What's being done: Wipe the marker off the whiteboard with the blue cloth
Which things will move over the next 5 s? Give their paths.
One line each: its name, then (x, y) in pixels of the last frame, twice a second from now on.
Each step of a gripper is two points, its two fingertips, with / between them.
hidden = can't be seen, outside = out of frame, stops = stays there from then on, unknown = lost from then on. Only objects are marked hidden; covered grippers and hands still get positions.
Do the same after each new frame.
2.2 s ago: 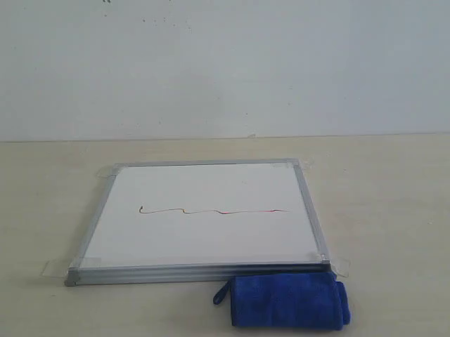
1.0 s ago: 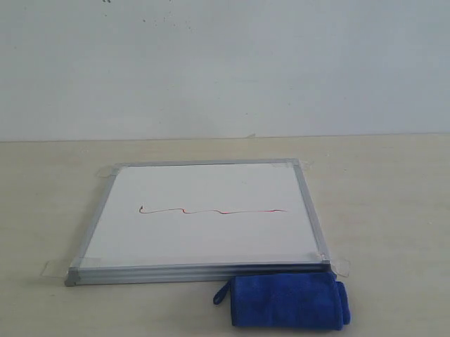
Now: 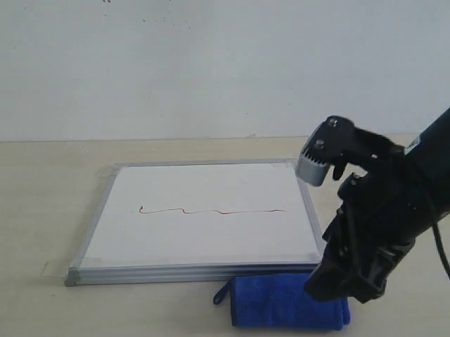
blue cloth: (289, 301) (289, 301) (289, 301) (289, 298) (288, 295) (289, 264) (289, 164) (284, 199) (248, 213) (291, 201) (287, 201)
robot's right gripper: (311, 288)/(330, 240) (280, 335)/(272, 284) (285, 325)/(278, 277) (286, 334)/(280, 287) (282, 318)/(279, 293) (270, 270)/(273, 256) (284, 178)/(293, 171) (279, 203)/(287, 198) (234, 223)/(242, 217) (278, 212)/(285, 205) (254, 219)/(261, 212)

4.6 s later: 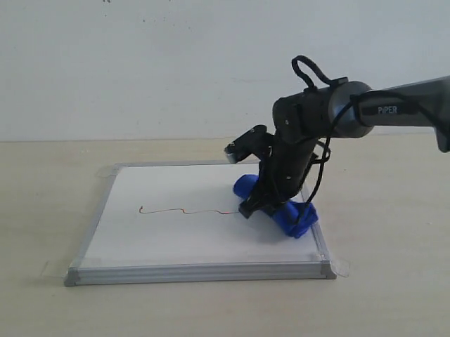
blue cloth: (276, 206) (290, 200) (259, 207) (243, 208) (253, 199) (244, 197) (220, 201) (210, 207) (251, 195) (231, 195) (222, 192)
robot's right gripper: (262, 219)/(269, 213) (276, 208)/(284, 202) (232, 223)/(239, 217) (259, 203)/(268, 198) (194, 228)/(202, 222) (230, 203)/(239, 199) (209, 208)/(218, 204) (194, 216)/(203, 211) (234, 210)/(243, 205) (248, 198)/(257, 194) (175, 205)/(184, 202)

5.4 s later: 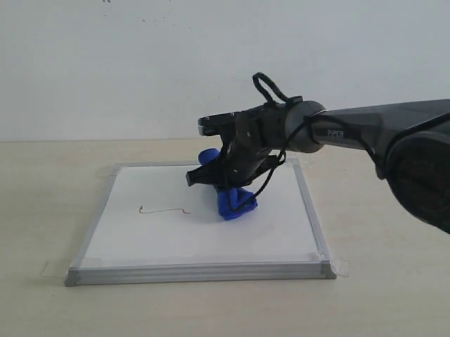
blue cloth: (227, 185) (218, 182) (192, 189) (200, 186) (190, 190) (207, 186) (206, 194) (192, 200) (207, 195) (166, 204) (189, 190)
robot's right gripper: (213, 191)/(223, 188) (201, 187)/(210, 185) (154, 206)/(164, 201) (190, 187)/(200, 184) (192, 190)/(201, 187) (168, 207)/(177, 203) (161, 215)/(170, 210) (176, 205)/(185, 201) (210, 194)/(219, 190) (123, 217)/(133, 212) (196, 189)/(206, 187)

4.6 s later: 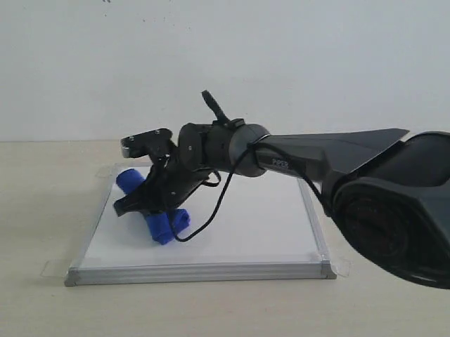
blue cloth: (153, 207) (198, 186) (188, 182) (161, 189) (146, 191) (134, 198) (172, 183) (143, 197) (165, 186) (145, 199) (149, 200)
robot's right gripper: (139, 210)/(149, 206) (185, 192)/(195, 189) (166, 189)/(176, 187) (126, 194)/(137, 190) (151, 189)/(160, 185) (122, 203)/(131, 197) (158, 190)/(168, 186) (134, 203)/(143, 198) (114, 213)/(124, 207) (147, 197)/(156, 193) (135, 200)/(144, 196)

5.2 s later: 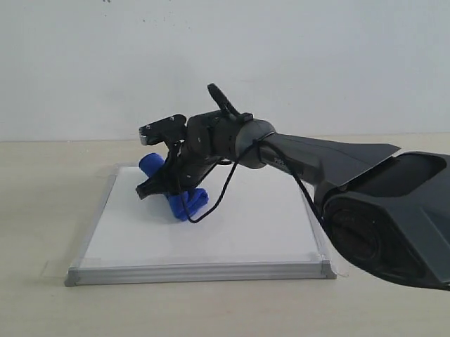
blue cloth: (173, 187) (172, 201) (146, 216) (237, 197) (142, 229) (152, 223) (154, 223) (207, 214) (319, 186) (348, 198) (345, 207)
robot's right gripper: (164, 193)/(173, 189) (150, 212)/(158, 205) (133, 224)/(142, 218) (226, 203)/(233, 195) (124, 237)/(134, 231) (139, 232)/(149, 225) (133, 236)/(143, 229) (170, 219)/(181, 211) (320, 181)/(332, 178) (334, 205)/(346, 203) (332, 201)/(344, 200)

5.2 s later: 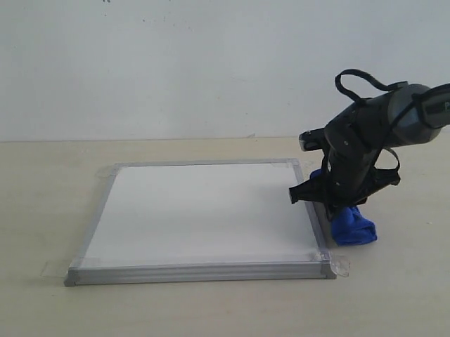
robot's right gripper: (329, 210)/(340, 208) (321, 211)/(332, 209) (329, 212)/(340, 209) (312, 212)/(344, 206) (309, 181)/(340, 177) (323, 199)/(323, 199) (320, 202)/(320, 202) (334, 194)/(334, 194) (384, 200)/(384, 200) (419, 224)/(419, 224) (438, 158)/(438, 158)

